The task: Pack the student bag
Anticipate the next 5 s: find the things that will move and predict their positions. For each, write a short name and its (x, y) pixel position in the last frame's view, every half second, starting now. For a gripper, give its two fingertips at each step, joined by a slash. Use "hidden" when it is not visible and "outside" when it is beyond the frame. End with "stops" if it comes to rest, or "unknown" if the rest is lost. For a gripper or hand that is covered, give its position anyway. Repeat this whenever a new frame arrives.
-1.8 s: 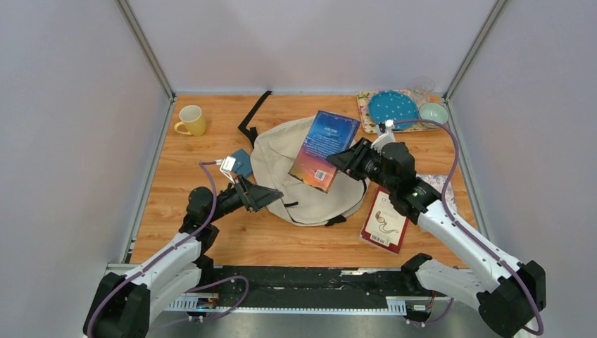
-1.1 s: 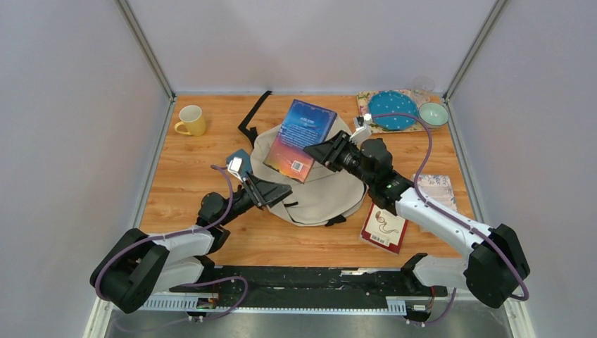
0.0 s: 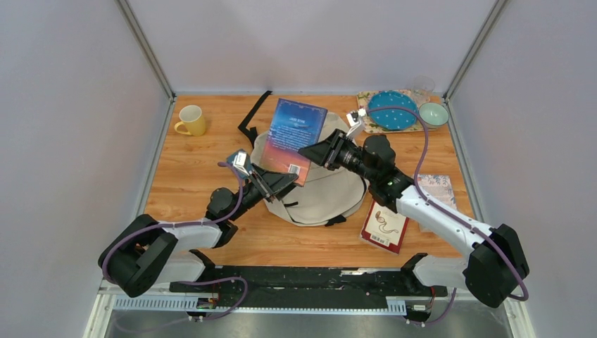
blue and orange paperback book: (294, 142) (293, 146) (296, 148) (300, 150) (301, 150) (302, 149) (302, 148) (301, 146) (300, 150) stops
robot's left gripper: (298, 181)/(297, 175) (296, 179)/(295, 174) (293, 181)/(296, 178) (288, 180)/(294, 180) (287, 177)/(290, 176) (287, 176)/(288, 175) (288, 173)/(289, 172) (287, 173)/(288, 171) (285, 175)/(287, 174) (281, 174)/(282, 174) (279, 173)/(279, 172)
robot's right gripper: (300, 150)/(302, 151) (298, 152)/(301, 152) (305, 157)/(308, 157) (306, 160)/(308, 161) (307, 165)/(309, 166) (307, 167)/(311, 169) (302, 170)/(307, 173) (300, 171)/(302, 172) (299, 173)/(301, 175) stops

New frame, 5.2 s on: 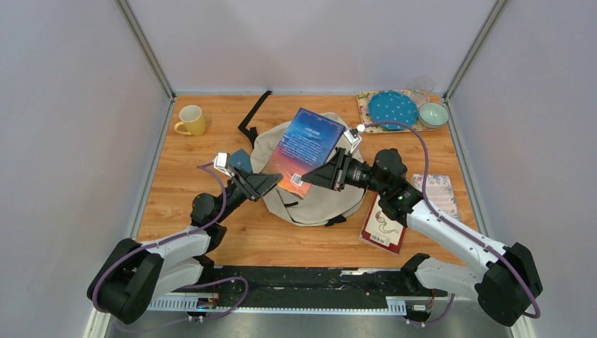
blue and orange paperback book: (304, 152) (301, 173) (302, 183) (308, 177) (310, 173) (305, 172) (303, 174) (300, 172) (301, 166) (300, 158) (302, 141)
robot's left gripper: (281, 174)/(280, 173) (289, 167)/(286, 163) (296, 172)/(293, 167) (297, 173)/(294, 170) (296, 168)/(294, 167) (288, 171)/(287, 170) (285, 172)/(285, 170) (284, 176)/(283, 172) (292, 177)/(291, 172) (293, 166)/(289, 159) (287, 164)/(281, 158)
robot's right gripper: (301, 178)/(303, 178) (305, 206)/(305, 206) (311, 206)/(311, 205) (320, 196)/(319, 196) (323, 194)/(323, 194) (312, 182)/(317, 184) (305, 181)/(310, 184) (303, 183)/(306, 184) (304, 176)/(306, 178) (298, 164)/(299, 166) (307, 153)/(309, 154)

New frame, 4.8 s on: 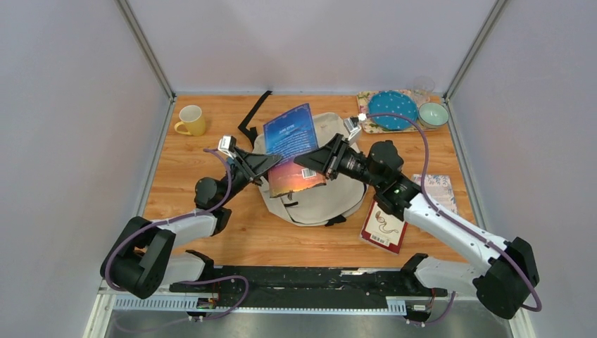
blue and orange paperback book: (295, 150) (317, 122) (309, 133) (310, 139) (309, 146) (298, 154) (288, 165) (280, 176) (280, 172) (280, 168) (280, 164)
robot's left gripper: (288, 162)/(282, 156) (288, 163)/(282, 156) (286, 158)/(279, 152) (285, 152)/(278, 147) (283, 146)/(274, 142) (286, 148)/(277, 143) (290, 154)/(288, 152) (278, 170)/(277, 169) (281, 170)/(282, 168) (279, 166)/(280, 164) (282, 161)/(283, 159)
robot's right gripper: (296, 157)/(298, 159) (321, 133)/(322, 135) (315, 144)/(315, 146) (318, 149)/(316, 151) (315, 157)/(314, 160) (307, 161)/(306, 163) (300, 162)/(302, 163) (324, 178)/(333, 184) (306, 186)/(312, 194) (307, 187)/(311, 196) (300, 187)/(305, 197)

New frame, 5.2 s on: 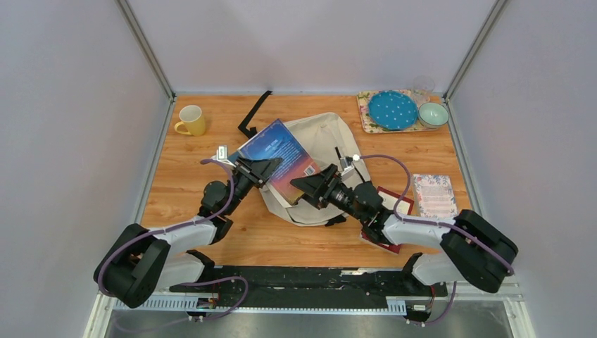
blue and orange paperback book: (280, 163) (277, 161) (292, 157) (333, 156) (391, 164) (414, 174) (420, 182) (420, 187) (401, 199) (370, 194) (344, 186)
robot's left gripper: (281, 159)/(281, 158) (276, 159)/(276, 157) (275, 159)/(275, 156) (299, 171)/(309, 175) (317, 206)/(326, 224) (328, 206)/(336, 224) (332, 212)/(333, 213) (337, 202)/(337, 202) (330, 159)/(330, 159) (331, 153)/(331, 153) (326, 166)/(326, 166)
robot's right gripper: (292, 180)/(296, 189) (289, 176)/(289, 182) (291, 173)/(291, 175) (349, 172)/(353, 174) (396, 185)/(402, 188) (410, 194)/(415, 196) (416, 198)/(421, 201) (417, 203)/(422, 206) (405, 216)/(408, 218) (368, 214)/(371, 217) (348, 192)/(350, 196)

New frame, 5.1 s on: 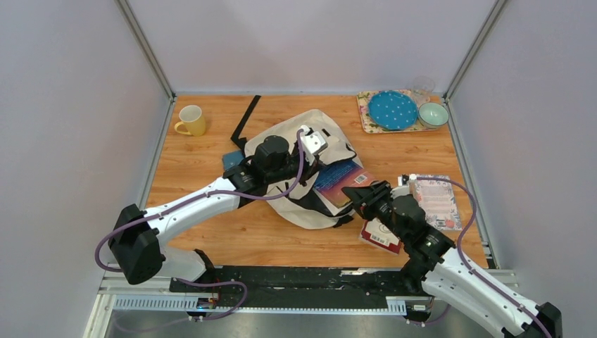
blue and orange paperback book: (340, 183) (326, 180) (317, 171) hidden (310, 168) (308, 172) hidden hidden hidden hidden hidden
robot's left gripper: (326, 166)/(326, 166) (330, 162)/(330, 162) (332, 163)/(332, 163) (317, 160)/(317, 160) (303, 163)/(303, 163) (301, 160)/(311, 173) (349, 186)/(356, 199) (365, 212)/(374, 224) (362, 221)/(373, 232) (366, 223)/(371, 227) (375, 221)/(375, 221)
robot's right gripper: (343, 190)/(344, 194) (331, 187)/(332, 191) (314, 171)/(316, 175) (308, 170)/(318, 184) (330, 182)/(346, 191) (377, 196)/(399, 211) (388, 205)/(408, 225) (395, 211)/(409, 235) (388, 211)/(402, 234) stops

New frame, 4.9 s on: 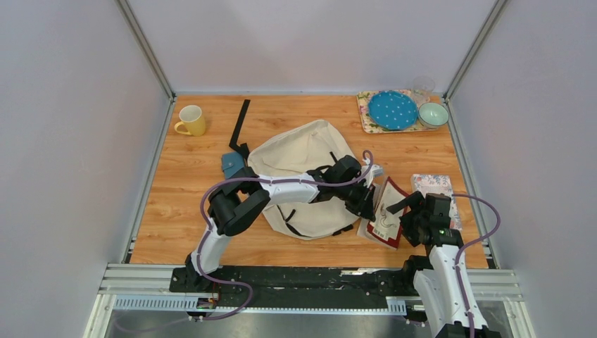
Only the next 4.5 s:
red and white book: (385, 213) (386, 211) (369, 155) (358, 170) (349, 180) (343, 185) (335, 192) (325, 214) (323, 216) (324, 200)
robot's left gripper: (375, 221)/(375, 221) (371, 217)/(371, 217) (363, 169)/(363, 169) (353, 184)/(353, 184) (345, 186)/(345, 186) (340, 192)/(340, 192) (328, 200)/(328, 200) (308, 227)/(308, 227) (305, 231)/(305, 231) (298, 222)/(308, 225)
robot's right gripper: (387, 209)/(401, 230) (391, 205)/(405, 227) (395, 187)/(408, 207) (376, 176)/(386, 191) (364, 176)/(370, 187) (343, 189)/(348, 198) (342, 190)/(347, 198) (334, 209)/(343, 219) (327, 213)/(333, 218) (329, 205)/(330, 205)

